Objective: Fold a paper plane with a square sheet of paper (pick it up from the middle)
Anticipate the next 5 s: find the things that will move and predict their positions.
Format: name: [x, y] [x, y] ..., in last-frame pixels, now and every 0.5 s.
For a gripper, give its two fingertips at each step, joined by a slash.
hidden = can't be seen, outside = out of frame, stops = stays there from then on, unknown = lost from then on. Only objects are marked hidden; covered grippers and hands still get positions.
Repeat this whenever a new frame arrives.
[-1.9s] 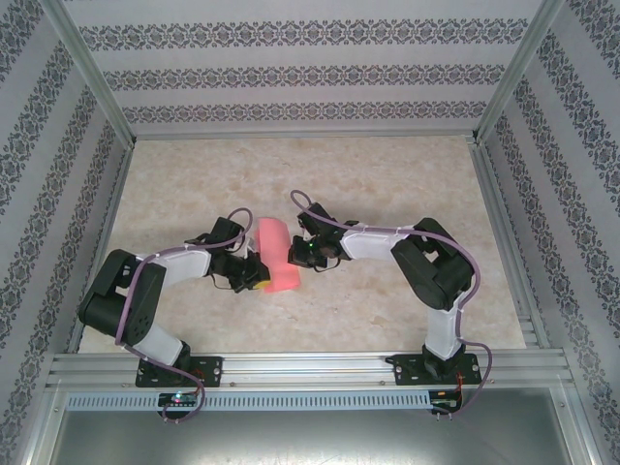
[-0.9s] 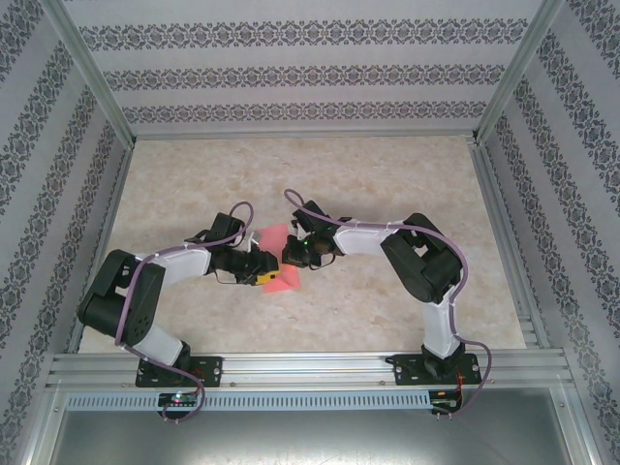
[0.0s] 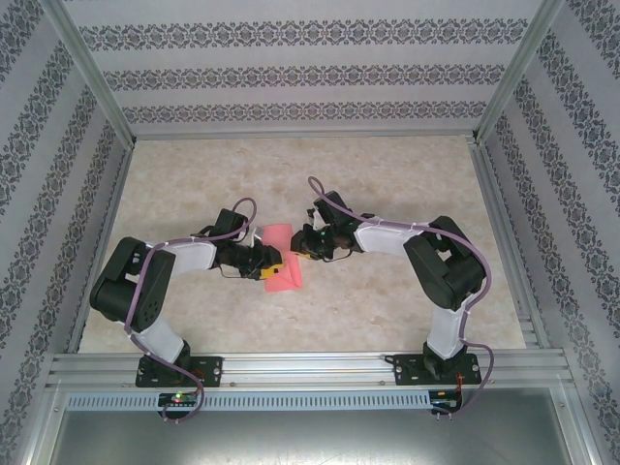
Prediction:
robot's right gripper: [291, 251]/[296, 253] [283, 259]/[290, 261] [287, 262]/[294, 264] [288, 263]/[288, 263] [291, 260]/[291, 260] stops

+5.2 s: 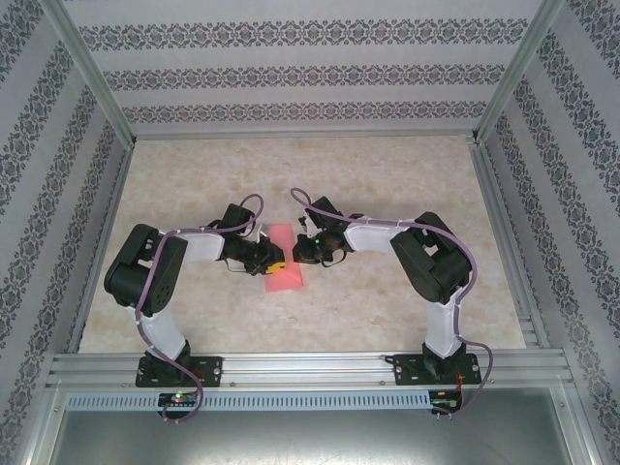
robot's right gripper: [296, 260]/[296, 260] [296, 260]/[296, 260] [297, 256]/[302, 257] [295, 270]/[295, 270] [289, 275]/[289, 275] [291, 278]/[291, 278] [295, 281]/[295, 281] [291, 281]/[291, 281] [294, 283]/[294, 283] stops

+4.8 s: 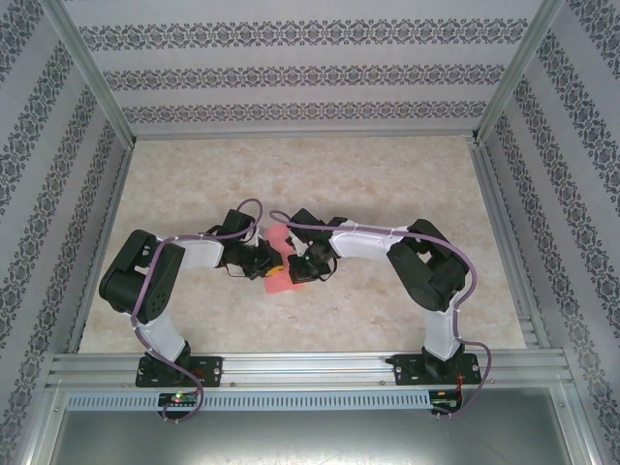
robot's left gripper: [281, 268]/[283, 266] [283, 271]/[285, 269] [284, 273]/[285, 272] [284, 273]/[285, 272] [284, 272]/[285, 272] [283, 271]/[283, 271] [281, 270]/[282, 269] [286, 271]/[287, 271] [279, 269]/[279, 269] [254, 256]/[254, 256] [263, 253]/[264, 252]

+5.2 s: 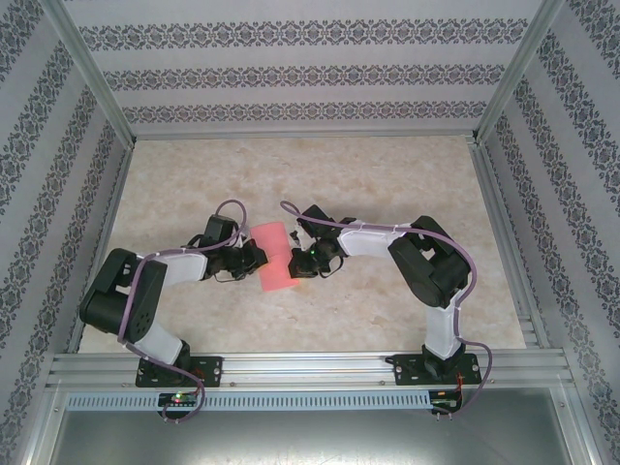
robot's left gripper: [268, 262]/[268, 261] [268, 264]/[268, 263] [267, 264]/[267, 263] [266, 264]/[269, 261] [249, 256]/[268, 240] [248, 263]/[269, 245] [248, 264]/[270, 246] [251, 264]/[271, 246] [259, 264]/[274, 249] [265, 266]/[276, 254] [271, 259]/[277, 252]
robot's right gripper: [292, 277]/[292, 277] [276, 267]/[276, 267] [286, 276]/[286, 276] [302, 278]/[305, 278] [281, 250]/[289, 252] [280, 253]/[291, 255] [282, 250]/[292, 252] [283, 251]/[288, 252] [290, 251]/[290, 251] stops

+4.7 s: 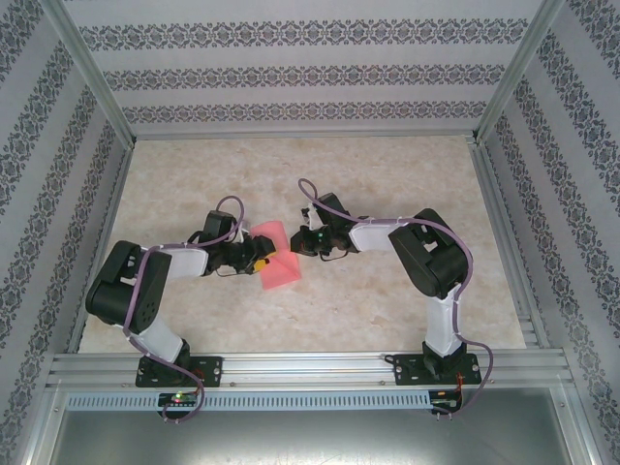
pink sheet of paper: [275, 255] [263, 245] [252, 235] [240, 225] [248, 234] [263, 244] [277, 244] [288, 248] [294, 252] stops
robot's left gripper: [269, 261]/[277, 251] [272, 258]/[276, 253] [269, 236]/[270, 236] [248, 213]/[250, 214] [266, 239]/[268, 240] [284, 252]/[295, 256] [292, 256]/[310, 257] [296, 257]/[306, 257] [282, 214]/[301, 209] [223, 242]/[252, 227] [219, 243]/[247, 226]
robot's right gripper: [291, 249]/[291, 249] [287, 244]/[297, 247] [308, 214]/[331, 220] [350, 208]/[379, 220] [369, 214]/[397, 229] [366, 220]/[394, 236] [350, 226]/[373, 239] [324, 239]/[331, 243] [328, 229]/[340, 237] [275, 239]/[287, 243] [272, 265]/[283, 266]

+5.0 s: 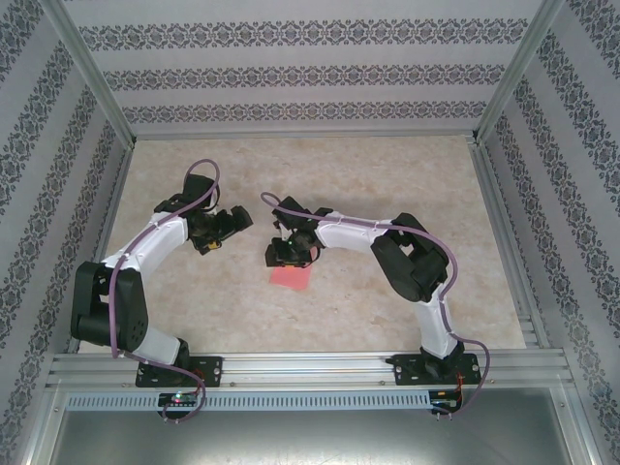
robot's left gripper: [219, 243]/[247, 226] [241, 239]/[260, 226] [293, 248]/[297, 247] [291, 254]/[292, 254] [291, 254]/[292, 254] [291, 254]/[292, 254] [291, 254]/[292, 254] [291, 254]/[292, 254] [291, 254]/[292, 253] [290, 244]/[292, 244] [290, 254]/[291, 254]
robot's right gripper: [272, 265]/[283, 266] [286, 267]/[301, 264] [320, 262]/[335, 268] [318, 266]/[330, 272] [316, 279]/[326, 284] [312, 277]/[319, 280] [317, 280]/[324, 284] [322, 284]/[323, 285] [317, 272]/[317, 272] [308, 264]/[308, 264] [317, 279]/[317, 279]

